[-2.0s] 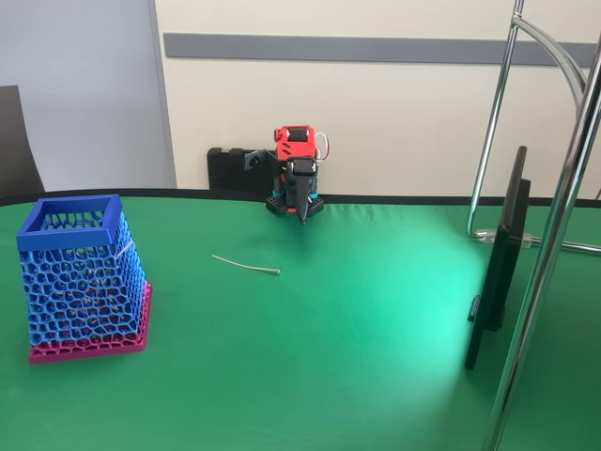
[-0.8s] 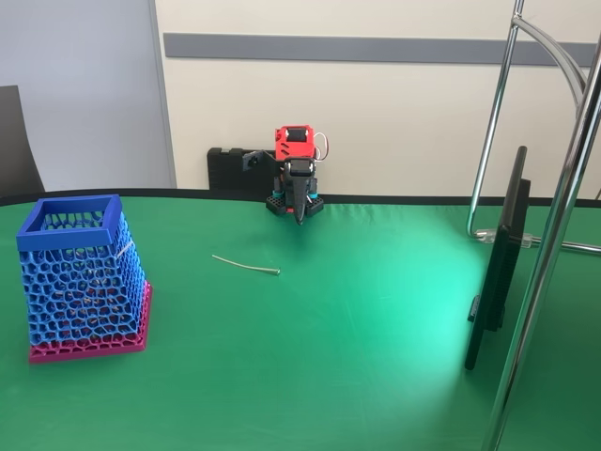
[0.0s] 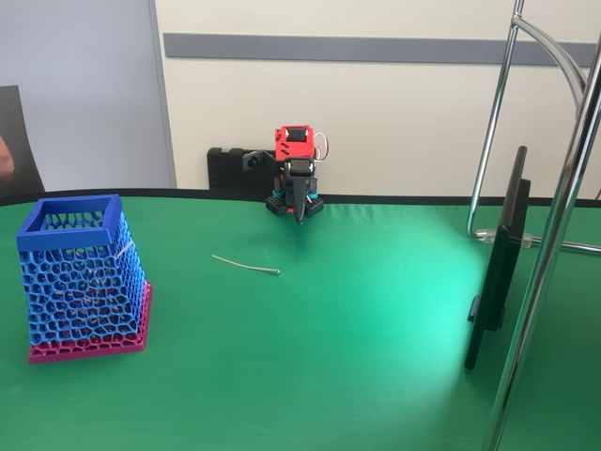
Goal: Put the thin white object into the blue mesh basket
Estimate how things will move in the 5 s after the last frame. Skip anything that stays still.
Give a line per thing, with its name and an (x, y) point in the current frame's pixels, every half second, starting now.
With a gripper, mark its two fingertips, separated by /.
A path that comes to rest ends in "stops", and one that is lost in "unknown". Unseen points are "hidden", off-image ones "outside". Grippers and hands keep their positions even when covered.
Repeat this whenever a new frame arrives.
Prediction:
gripper: (300, 226)/(300, 226) (299, 227)/(299, 227) (299, 211)/(299, 211) (294, 214)/(294, 214) (280, 223)/(280, 223) (277, 238)/(277, 238) (277, 248)/(276, 248) (270, 256)/(267, 258) (273, 263)/(269, 267) (273, 268)/(269, 272) (275, 271)/(271, 275)

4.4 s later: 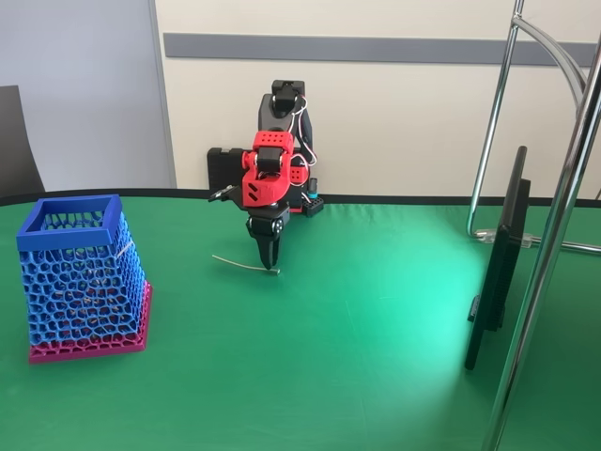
thin white stick with round head: (247, 267) (247, 266) (248, 265) (248, 265) (245, 261) (236, 247) (220, 217) (193, 169) (163, 155) (137, 152) (116, 153)
gripper: (273, 267)/(269, 272) (275, 271)/(271, 275) (275, 272)/(272, 276) (275, 272)/(274, 273) (276, 269)/(275, 270) (265, 256)/(264, 257) (251, 224)/(249, 224) (230, 171)/(228, 169) (187, 154)/(185, 151) (156, 153)/(153, 151) (128, 158)/(126, 155)

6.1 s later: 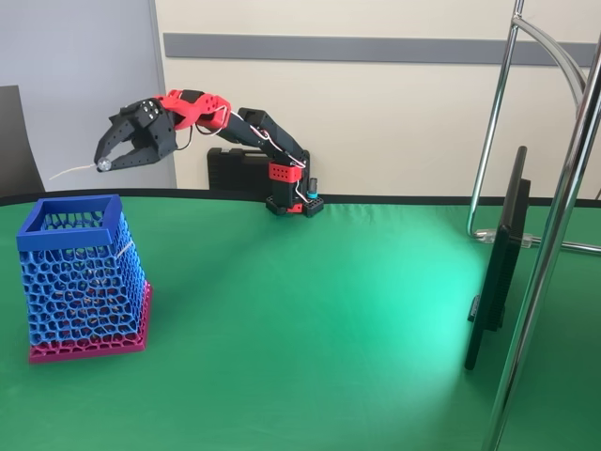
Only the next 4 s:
thin white stick with round head: (81, 168) (89, 196) hidden hidden hidden hidden hidden hidden hidden
gripper: (91, 165)/(87, 159) (95, 165)/(91, 159) (94, 184)/(85, 174) (103, 173)/(80, 148) (151, 166)/(128, 145) (218, 165)/(203, 149) (286, 178)/(282, 170) (303, 177)/(303, 175) (300, 187)/(300, 186)

